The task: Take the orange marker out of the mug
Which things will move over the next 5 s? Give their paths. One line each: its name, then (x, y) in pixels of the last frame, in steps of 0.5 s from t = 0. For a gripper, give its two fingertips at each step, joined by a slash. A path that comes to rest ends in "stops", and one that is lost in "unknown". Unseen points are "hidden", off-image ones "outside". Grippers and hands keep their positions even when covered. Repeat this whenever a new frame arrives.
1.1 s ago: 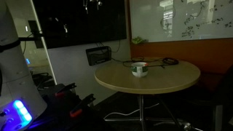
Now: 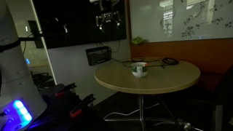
orange marker: (143, 69) (143, 69) (143, 69) (143, 69) (143, 69) (143, 69) (143, 69) (143, 69) (144, 65) (137, 62) (125, 61)
gripper: (118, 30)/(104, 33) (125, 39)/(112, 43) (125, 41)/(112, 44) (132, 52)/(121, 55) (138, 59)/(129, 61) (141, 62)/(135, 64) (142, 65)/(138, 67) (143, 67)/(141, 68) (143, 66)/(142, 67) (144, 55)/(143, 55) (130, 55)/(128, 55)

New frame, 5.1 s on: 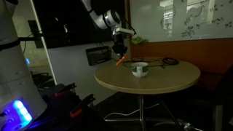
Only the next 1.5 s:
orange marker: (122, 60) (114, 66) (115, 71) (115, 75)
gripper: (123, 59)/(122, 59) (116, 65)/(114, 65) (117, 68)/(114, 69) (120, 62)/(112, 63)

